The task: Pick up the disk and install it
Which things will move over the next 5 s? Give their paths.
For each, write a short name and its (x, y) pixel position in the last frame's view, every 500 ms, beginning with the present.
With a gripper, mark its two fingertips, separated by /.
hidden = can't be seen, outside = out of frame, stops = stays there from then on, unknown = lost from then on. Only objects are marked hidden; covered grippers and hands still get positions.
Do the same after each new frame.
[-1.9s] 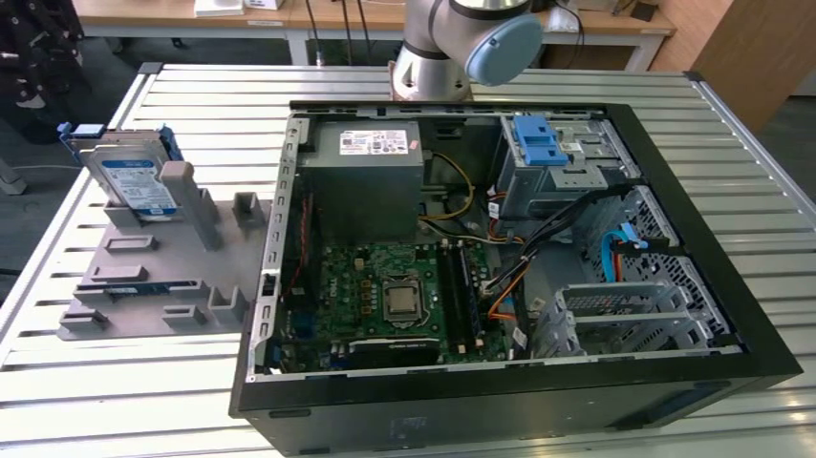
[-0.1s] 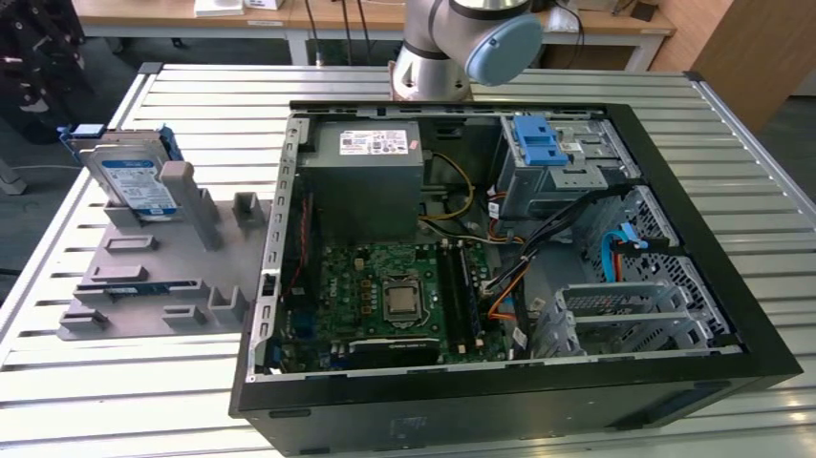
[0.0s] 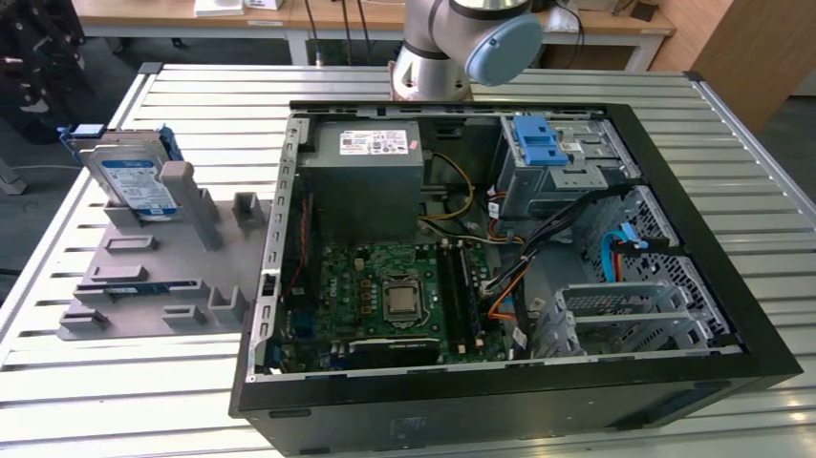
gripper: (85, 100)/(61, 129) (86, 101)/(62, 131) (86, 102)/(63, 132) (87, 103)/(64, 133) (88, 104)/(65, 134) (89, 106)/(67, 136) (92, 113)/(71, 143) (97, 116)/(77, 146) (97, 121)/(77, 150) stops

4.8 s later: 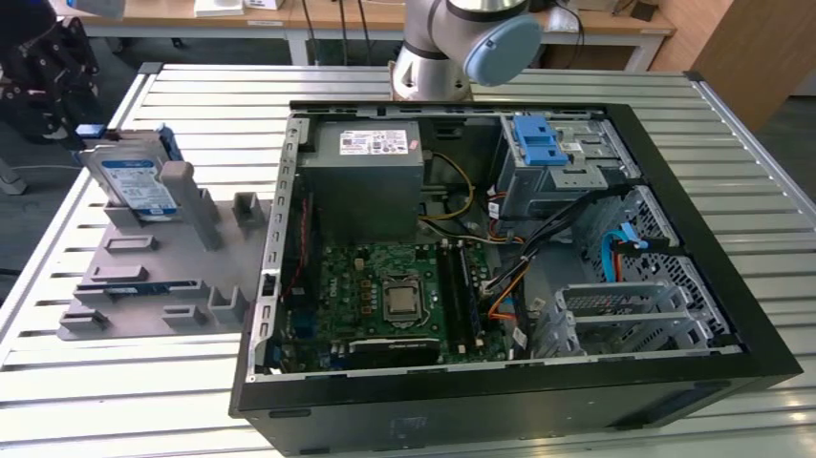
gripper: (98, 124)/(78, 153) (100, 128)/(81, 157) (104, 133)/(85, 162) (105, 136)/(89, 161) (105, 140)/(90, 164) (107, 143)/(91, 167) (109, 146)/(94, 170) (111, 148)/(95, 172) stops

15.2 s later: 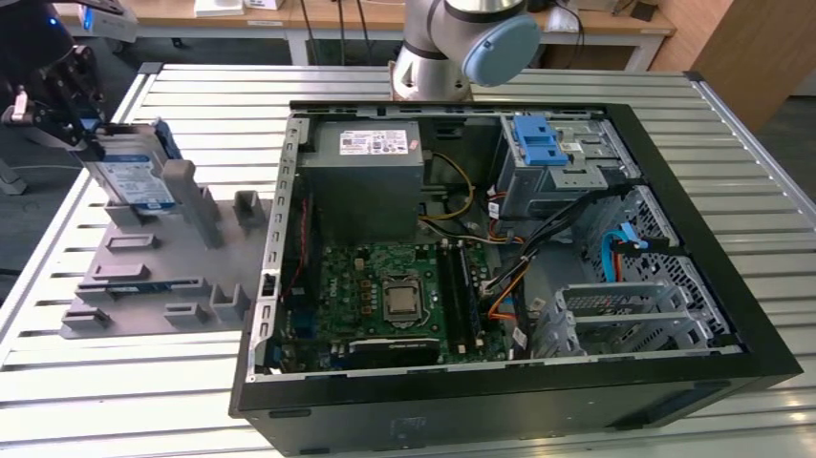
hard disk in blue caddy: (130, 169) (129, 167) (128, 165) (126, 162) (124, 159) (123, 156) (121, 153) (119, 150) (118, 147) stops
gripper: (104, 147)/(95, 163) (102, 145)/(93, 161) (100, 142)/(91, 158) (98, 139)/(89, 155) (96, 136)/(87, 152) (94, 132)/(84, 148) (91, 129)/(82, 145) (89, 126)/(80, 142) (87, 122)/(77, 138) (85, 120)/(75, 135) (83, 116)/(73, 132)

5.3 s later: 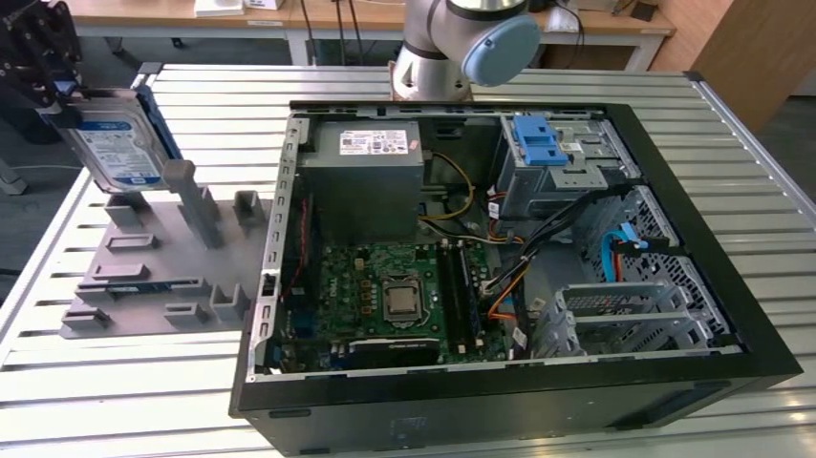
hard disk in blue caddy: (114, 140) (112, 137) (111, 134) (109, 131) (108, 127) (106, 123) (104, 120) (103, 117) (101, 114) stops
gripper: (82, 114)/(72, 130) (80, 111)/(70, 127) (78, 108)/(67, 124) (76, 105)/(65, 120) (73, 101)/(62, 116) (71, 97)/(60, 113) (69, 93)/(57, 109) (66, 90)/(55, 105) (64, 86)/(52, 102) (62, 83)/(50, 99) (60, 80)/(48, 95)

